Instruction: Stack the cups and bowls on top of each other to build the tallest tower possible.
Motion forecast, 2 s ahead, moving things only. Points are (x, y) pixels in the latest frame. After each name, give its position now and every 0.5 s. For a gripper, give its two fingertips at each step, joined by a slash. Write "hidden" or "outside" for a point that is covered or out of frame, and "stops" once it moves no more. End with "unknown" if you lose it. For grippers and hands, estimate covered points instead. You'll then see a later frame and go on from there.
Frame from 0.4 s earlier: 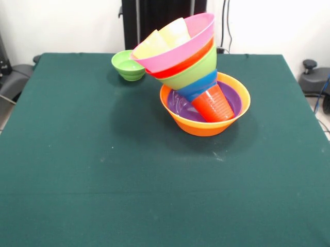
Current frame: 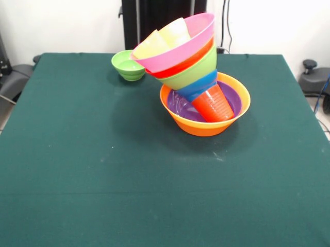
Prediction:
gripper: outside (88, 2)/outside (57, 12)/(42, 8) (53, 30)/(41, 26) (76, 58)/(64, 55)

